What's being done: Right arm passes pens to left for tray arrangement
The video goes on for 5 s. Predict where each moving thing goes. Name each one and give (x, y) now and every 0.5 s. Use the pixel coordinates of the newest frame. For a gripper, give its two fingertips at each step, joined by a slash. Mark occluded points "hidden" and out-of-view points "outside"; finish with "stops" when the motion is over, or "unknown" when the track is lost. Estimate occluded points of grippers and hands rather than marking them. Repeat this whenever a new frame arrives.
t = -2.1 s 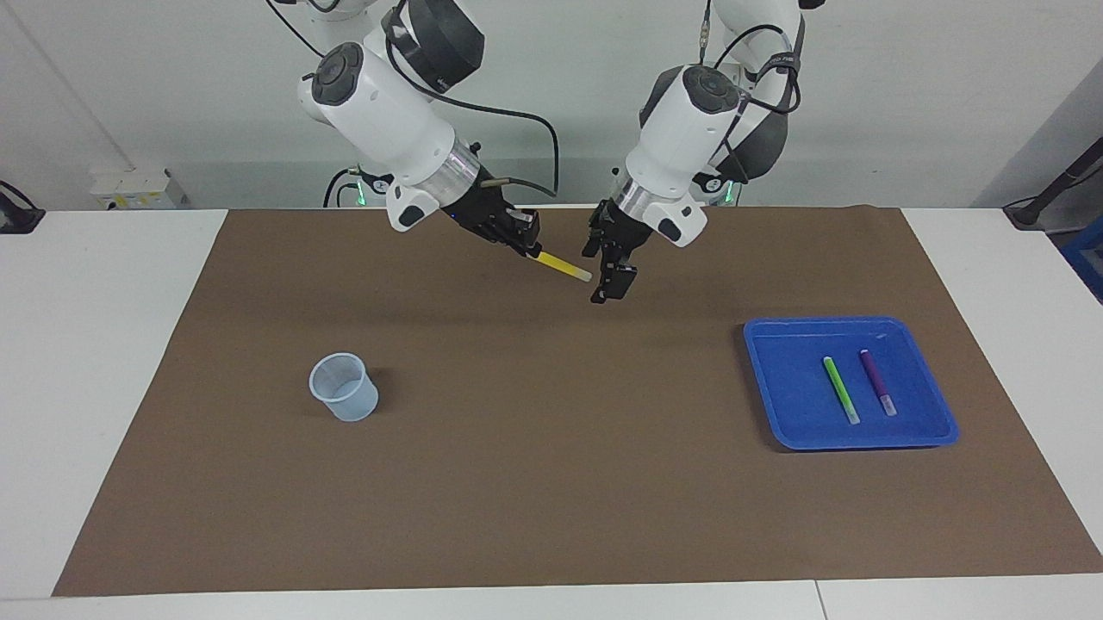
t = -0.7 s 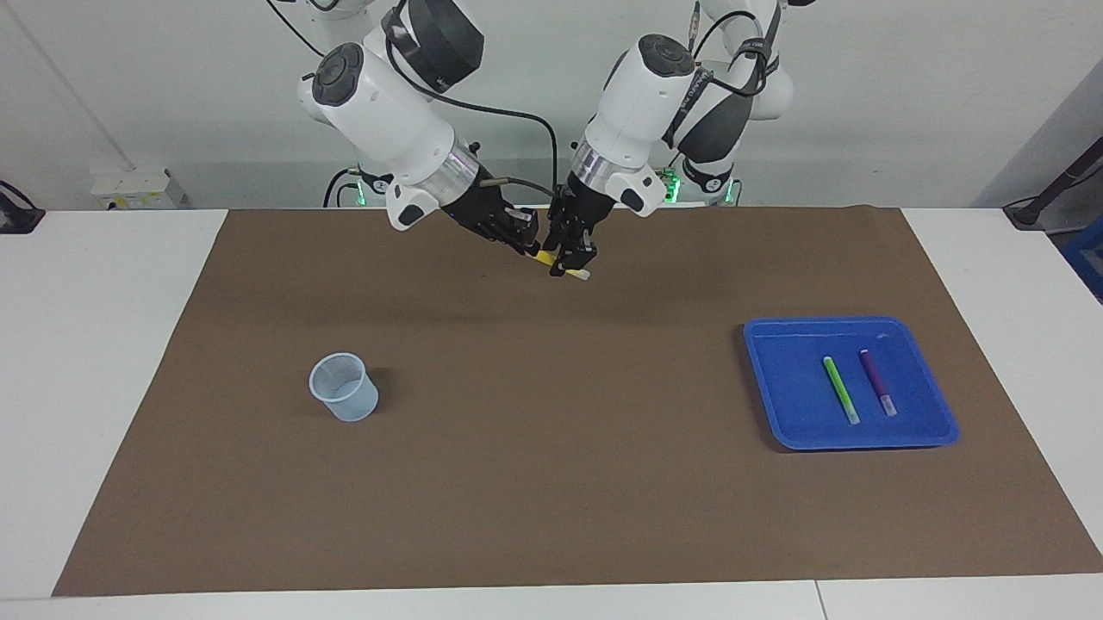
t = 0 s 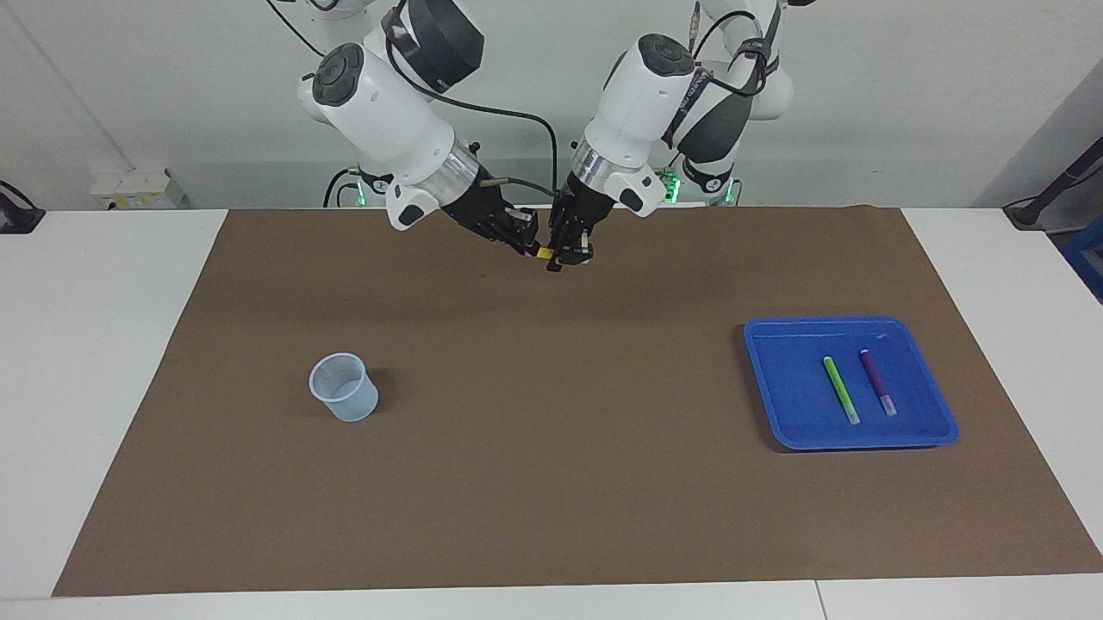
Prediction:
yellow pen: (555, 257) (555, 257) (555, 257) (561, 259) (581, 258) (662, 283) (738, 298) (786, 324) (806, 357) (805, 375) (802, 383)
robot's left gripper: (552, 270)/(548, 258) (554, 275)/(549, 251) (554, 270)/(549, 254) (556, 269)/(554, 261) (571, 265)/(572, 258) (653, 290)/(656, 283) (734, 304)/(739, 299) (783, 324)/(791, 322) (802, 357)/(811, 357) (799, 373)/(808, 373) (792, 382)/(800, 382)
robot's right gripper: (527, 250)/(536, 251) (527, 250)/(536, 251) (527, 250)/(536, 251) (528, 246)/(536, 247) (484, 247)/(520, 251) (355, 253)/(410, 251) (269, 253)/(329, 249) (256, 248)/(317, 247) (259, 242)/(319, 241) stops

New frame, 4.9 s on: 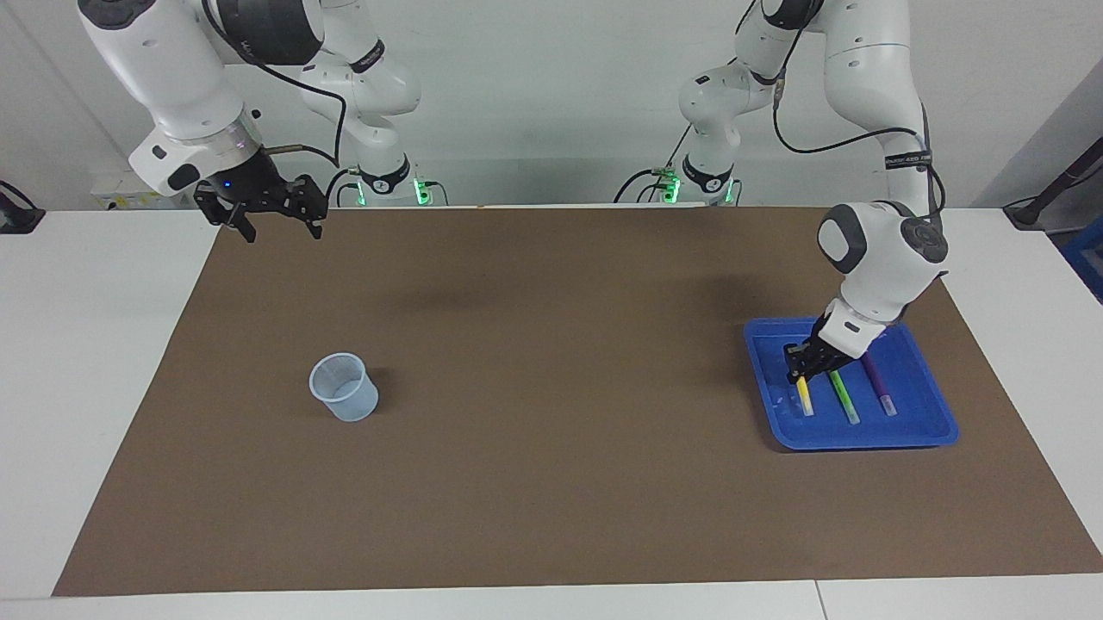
robot's left gripper: (792, 382)/(800, 382) (797, 388)/(805, 387) (797, 388)/(807, 387) (789, 387)/(824, 382) (813, 363)/(855, 356) (833, 303)/(880, 296) (816, 261)/(867, 255) (801, 248)/(854, 244) (809, 278)/(864, 274) stops

